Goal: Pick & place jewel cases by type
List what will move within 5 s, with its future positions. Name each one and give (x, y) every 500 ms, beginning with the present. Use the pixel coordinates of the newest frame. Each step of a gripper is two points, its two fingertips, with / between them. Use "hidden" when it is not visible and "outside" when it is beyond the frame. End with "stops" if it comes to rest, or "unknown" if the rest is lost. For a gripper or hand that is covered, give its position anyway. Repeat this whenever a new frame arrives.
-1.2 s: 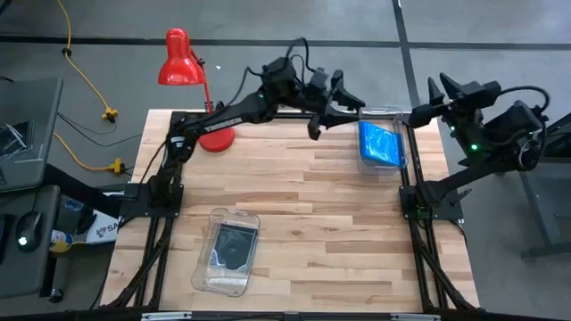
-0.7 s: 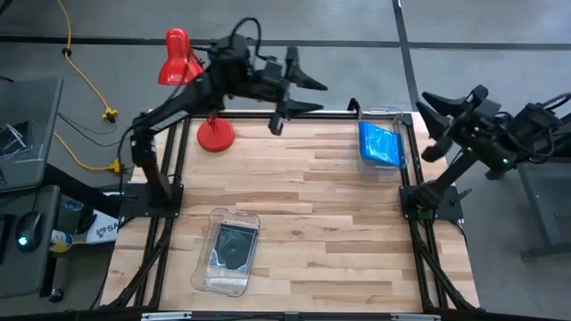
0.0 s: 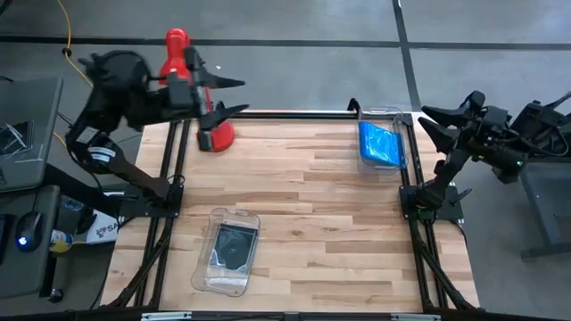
robot's left gripper: (245, 82)/(249, 102) (231, 97)/(235, 117) (224, 133)/(227, 148) (230, 144)/(232, 157) (234, 146)/(235, 153) (235, 155)/(235, 161) (236, 164)/(236, 170) (237, 172)/(237, 178) stops
robot's right gripper: (417, 119)/(421, 111) (422, 127)/(423, 118) (414, 132)/(415, 125) (407, 135)/(408, 129) (399, 143)/(400, 138) (395, 148)/(396, 143) (391, 152)/(392, 148) (386, 159)/(387, 155) (383, 161)/(385, 157) (381, 163)/(383, 159) (368, 169)/(371, 165)

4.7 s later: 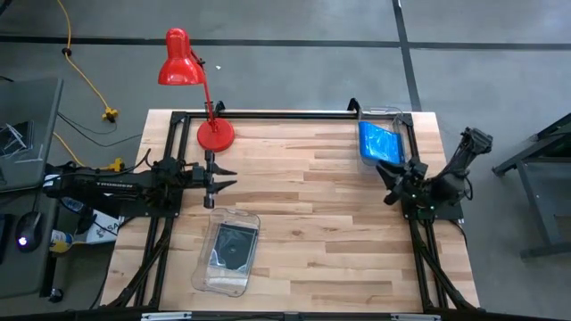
robot's left gripper: (238, 175)/(238, 182) (237, 174)/(238, 180) (237, 170)/(238, 176) (238, 171)/(238, 177) (237, 182)/(237, 188) (235, 195)/(234, 201) stops
robot's right gripper: (377, 165)/(380, 161) (364, 170)/(367, 166) (354, 175)/(356, 170) (350, 182)/(351, 177) (350, 187)/(351, 185) (351, 195)/(351, 195) stops

